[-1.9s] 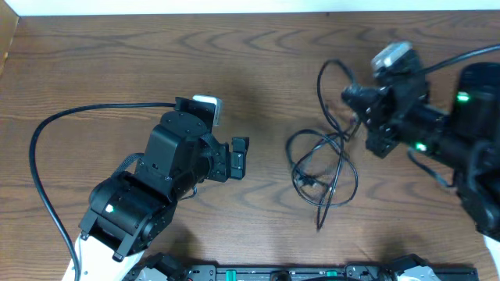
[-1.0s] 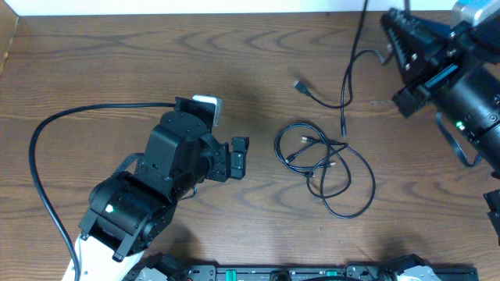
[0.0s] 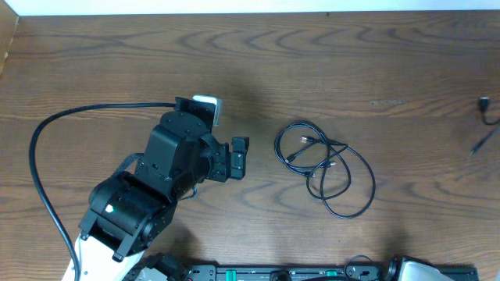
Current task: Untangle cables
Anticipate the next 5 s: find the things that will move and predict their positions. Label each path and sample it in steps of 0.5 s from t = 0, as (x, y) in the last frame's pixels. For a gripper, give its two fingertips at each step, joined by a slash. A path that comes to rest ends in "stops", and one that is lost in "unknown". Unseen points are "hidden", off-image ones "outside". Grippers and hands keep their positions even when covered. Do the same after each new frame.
black cable: (490, 125) (489, 151) (486, 155) (487, 164) (487, 164) (487, 164) hidden (487, 164) stops
robot's right gripper: outside outside outside outside outside (415, 86)/(445, 101) (350, 132)/(382, 137) (311, 158)/(329, 158) (317, 162)/(322, 162) (303, 145)/(336, 162) (300, 152)/(335, 170)

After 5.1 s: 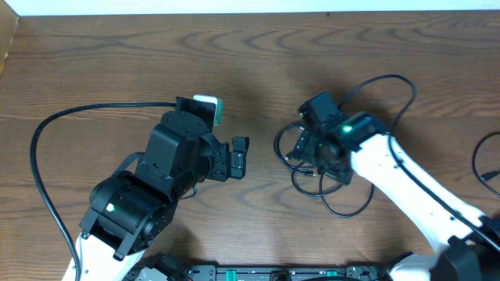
long black USB cable: (311, 158) (314, 156) (323, 136) (360, 110) (397, 104) (405, 101) stops
black cable with silver plug: (328, 169) (326, 168) (325, 166) (340, 158) (363, 155) (363, 162) stops
robot's left gripper: (203, 131)/(249, 140) (203, 131)/(249, 140) (203, 131)/(249, 140) (203, 131)/(249, 140) (202, 130)/(248, 139) (221, 138)/(263, 152) (286, 139)/(313, 165) (335, 140)/(358, 170) (355, 139)/(375, 163) (363, 137)/(377, 154) (366, 132)/(382, 153)
robot's right gripper: (301, 155)/(333, 172) (323, 165)/(323, 165) (334, 115)/(334, 115) (426, 41)/(426, 41) (458, 30)/(458, 30) (455, 35)/(455, 35) (453, 39)/(453, 39) (456, 40)/(456, 40) (454, 42)/(454, 42) (450, 46)/(450, 46) (450, 47)/(450, 47)

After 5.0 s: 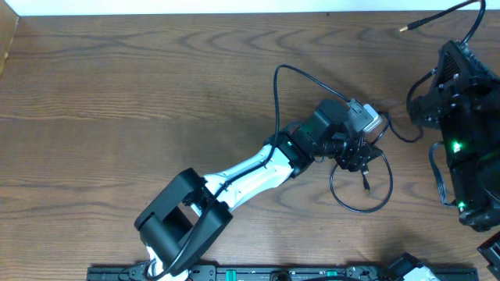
long black USB cable: (407, 101) (408, 98) (395, 113) (419, 122) (443, 132) (462, 139) stops
black cable with silver plug: (363, 164) (369, 167) (303, 150) (251, 150) (200, 150) (163, 151) (184, 158) (205, 165) (231, 185) (237, 205) (231, 204)
robot's left gripper: (366, 132)/(382, 153) (372, 150)/(372, 151) (277, 115)/(279, 115) (150, 89)/(151, 88) (100, 112)/(102, 111) (132, 108)/(134, 107) (163, 119)/(165, 119) (195, 127)/(196, 127) (238, 158)/(239, 159) (241, 183)/(242, 184) (227, 159)/(228, 161)
robot's right gripper: (450, 47)/(450, 47) (451, 48)/(451, 48) outside outside outside outside outside (484, 76)/outside (428, 77)/(454, 87) (360, 108)/(380, 92) (315, 144)/(313, 105)

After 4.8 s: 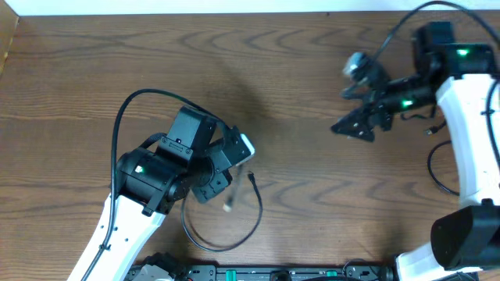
black cable with silver plug: (223, 211) (243, 193) (260, 182) (290, 161) (373, 71) (429, 61) (452, 95) (448, 113) (440, 123) stops
robot's left gripper: (222, 166)/(223, 167) (249, 154)/(249, 155) (268, 151)/(268, 153) (264, 130)/(274, 175) (258, 133)/(280, 174) stops
robot's right gripper: (330, 131)/(338, 99) (300, 152)/(292, 110) (288, 147)/(287, 142) (298, 113)/(298, 113) (410, 34)/(410, 34) outside outside outside (472, 78)/outside (402, 79)/(438, 88) (332, 108)/(366, 106)

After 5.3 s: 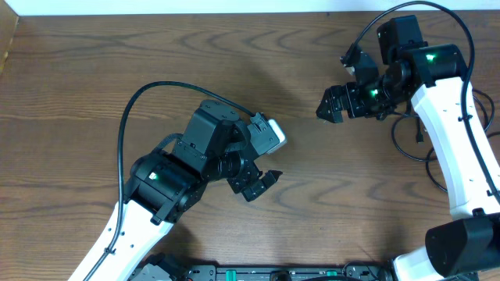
robot's right gripper: (319, 113)/(354, 109) (322, 106)/(358, 100) (321, 96)/(359, 80) (326, 116)/(365, 94) (331, 151)/(371, 128) (341, 155)/(381, 139) (355, 163)/(397, 155) (370, 158)/(414, 155) (375, 157)/(419, 155) stops

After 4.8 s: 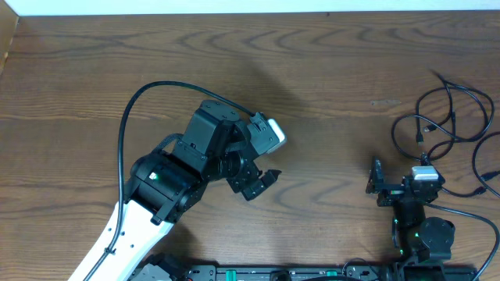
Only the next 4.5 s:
robot's left gripper: (255, 132)/(280, 172) (239, 128)/(267, 166) (197, 117)/(237, 143) (170, 129)/(213, 142) (147, 146)/(187, 147) (140, 156)/(182, 153) (144, 157)/(186, 157) (147, 156)/(189, 158) stops

